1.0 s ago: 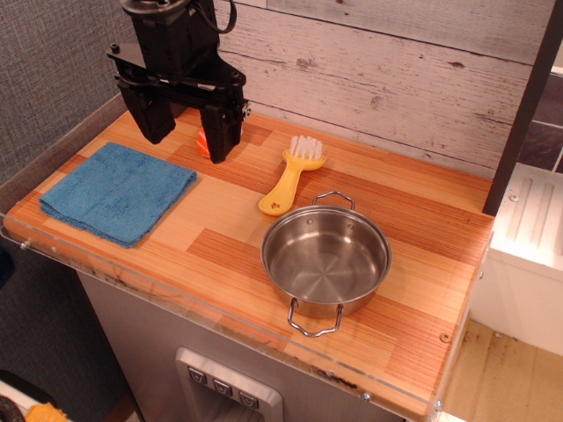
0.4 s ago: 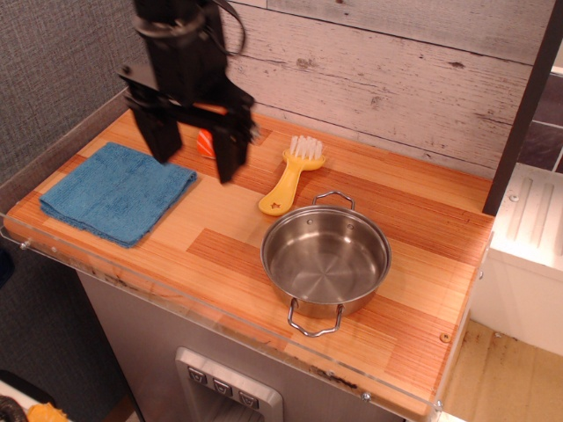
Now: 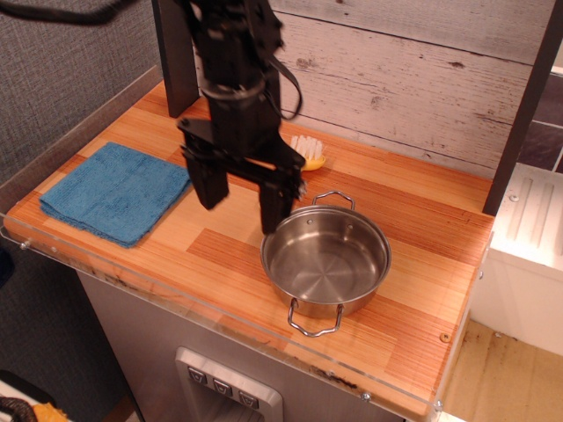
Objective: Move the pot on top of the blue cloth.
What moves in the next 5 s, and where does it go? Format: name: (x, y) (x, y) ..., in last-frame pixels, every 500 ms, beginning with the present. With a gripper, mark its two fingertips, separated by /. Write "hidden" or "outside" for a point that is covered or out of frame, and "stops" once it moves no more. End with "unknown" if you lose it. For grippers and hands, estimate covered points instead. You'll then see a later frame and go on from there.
silver metal pot: (325, 262) (326, 262) (328, 262) (331, 272) (331, 275) (247, 196) (153, 161) (135, 162) (106, 167) (106, 175) (106, 184)
black robot gripper: (211, 207)/(270, 233) (236, 244)/(288, 271) (252, 260)/(294, 283) (266, 265)/(283, 274) (266, 266)/(279, 275) (178, 197)/(190, 204) (91, 166)/(104, 171) (77, 168)/(89, 173) (48, 173)/(60, 178) (48, 175)/(73, 179) (48, 176)/(86, 181)

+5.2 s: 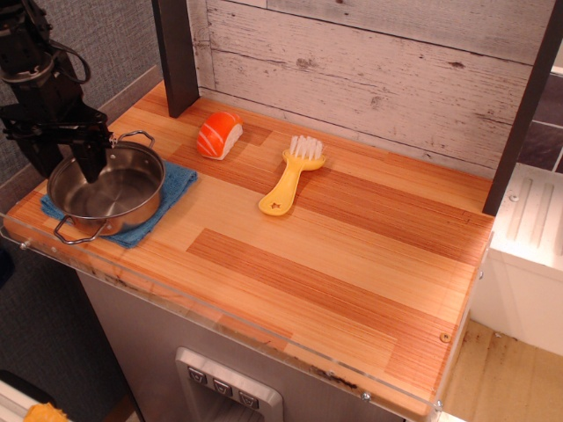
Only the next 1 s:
black robot gripper: (48, 177)/(91, 182) (99, 163)/(148, 173) (149, 150)/(204, 164)

